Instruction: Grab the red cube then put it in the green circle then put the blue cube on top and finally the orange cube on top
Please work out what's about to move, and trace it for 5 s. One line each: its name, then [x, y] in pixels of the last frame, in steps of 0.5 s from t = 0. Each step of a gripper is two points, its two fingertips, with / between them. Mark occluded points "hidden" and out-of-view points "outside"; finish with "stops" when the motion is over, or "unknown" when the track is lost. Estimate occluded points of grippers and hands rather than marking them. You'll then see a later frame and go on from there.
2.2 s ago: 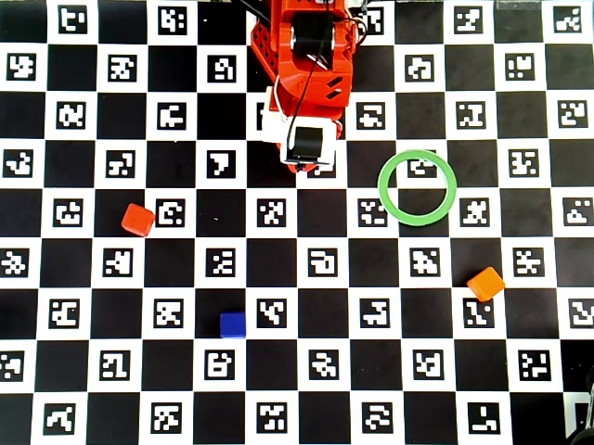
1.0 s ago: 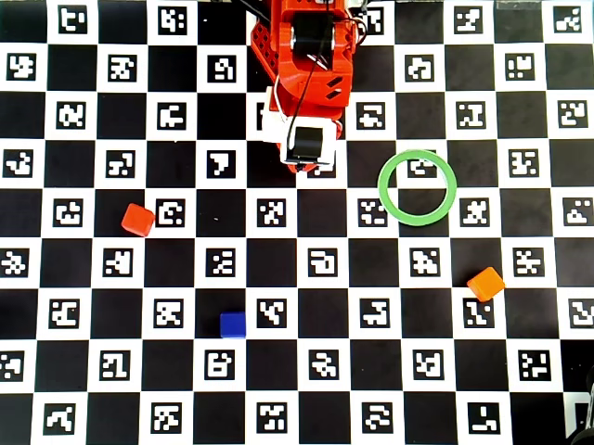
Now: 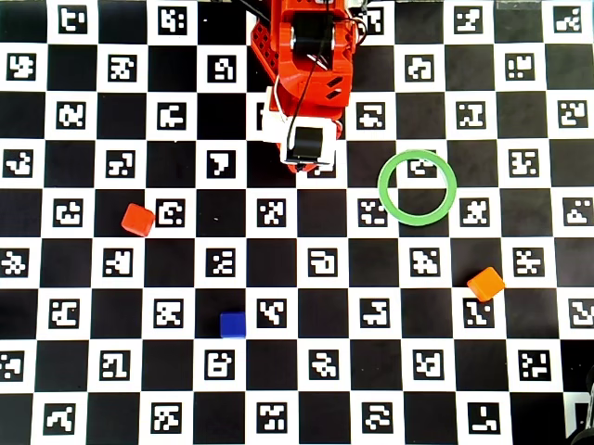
red robot gripper: [305, 171]/[295, 171] [305, 171]/[295, 171] [305, 171]/[295, 171] [305, 171]/[295, 171] [305, 171]/[295, 171] [304, 165]/[294, 164] [294, 165]/[285, 160] [244, 186]/[241, 176] [163, 203]/[167, 183] [133, 219]/[142, 187] [117, 235]/[130, 192]

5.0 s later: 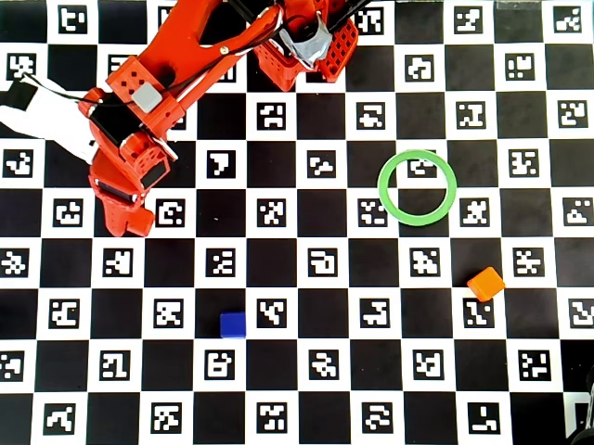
red cube: [138, 220] hidden hidden hidden hidden hidden hidden hidden hidden hidden [416, 182]
red robot gripper: [117, 235]/[130, 192] [121, 244]/[134, 200] [125, 253]/[138, 208] [127, 251]/[140, 208] [130, 242]/[140, 207] [133, 235]/[142, 206] [151, 230]/[158, 201] [242, 232]/[243, 203] [340, 231]/[335, 202] [397, 214]/[387, 186] [423, 200]/[414, 171]

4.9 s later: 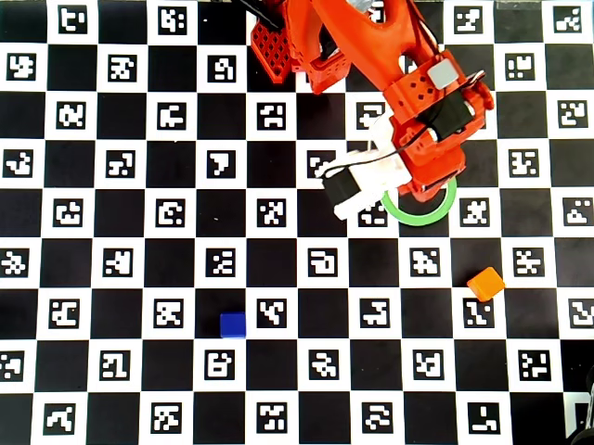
red cube: [414, 182] [426, 186] [423, 186] [422, 185] [421, 186] [418, 185] [416, 182] [416, 182] hidden hidden [416, 182]
red robot gripper: [421, 199]/[411, 171] [431, 204]/[425, 174] [428, 206]/[422, 174] [428, 205]/[421, 173] [426, 207]/[420, 174] [423, 207]/[417, 173] [419, 208]/[416, 171] [417, 217]/[415, 171] [408, 217]/[407, 171] [386, 249]/[385, 198] [320, 306]/[323, 252]

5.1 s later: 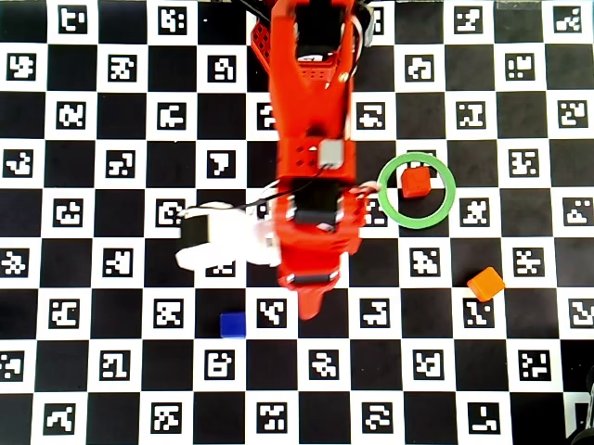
blue cube: [233, 324] [233, 324] hidden hidden hidden hidden hidden hidden hidden hidden [363, 181]
red robot gripper: [307, 317]/[311, 262] [252, 342]/[257, 292] [238, 357]/[241, 309] [230, 359]/[235, 310] [229, 358]/[233, 311] [232, 356]/[236, 312] [232, 350]/[236, 312] [247, 324]/[251, 295] [288, 274]/[291, 244] [328, 227]/[330, 195] [365, 202]/[366, 169]

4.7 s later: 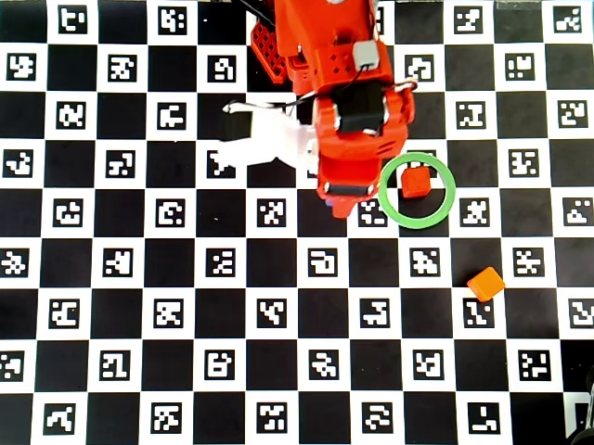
blue cube: [340, 193] [378, 172] [416, 166] [417, 169] [419, 172] [420, 174] [420, 174] [417, 172] [417, 171] [416, 171] hidden
red robot gripper: [341, 215]/[343, 182] [381, 193]/[381, 161] [420, 187]/[418, 155] [421, 190]/[419, 158] [422, 193]/[421, 161] [423, 196]/[422, 163] [422, 197]/[421, 163] [417, 203]/[419, 161] [414, 211]/[418, 160] [412, 212]/[417, 157] [419, 220]/[419, 163]

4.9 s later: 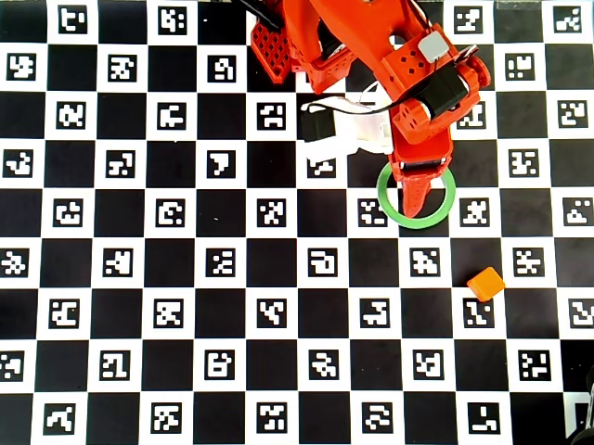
red robot gripper: [410, 216]/[413, 159] [452, 235]/[444, 182] [494, 255]/[476, 205] [523, 270]/[497, 229] [516, 286]/[490, 246] [509, 302]/[484, 262] [505, 315]/[479, 275] [503, 312]/[480, 275] [500, 308]/[480, 275] [492, 300]/[477, 273] [485, 293]/[471, 266]

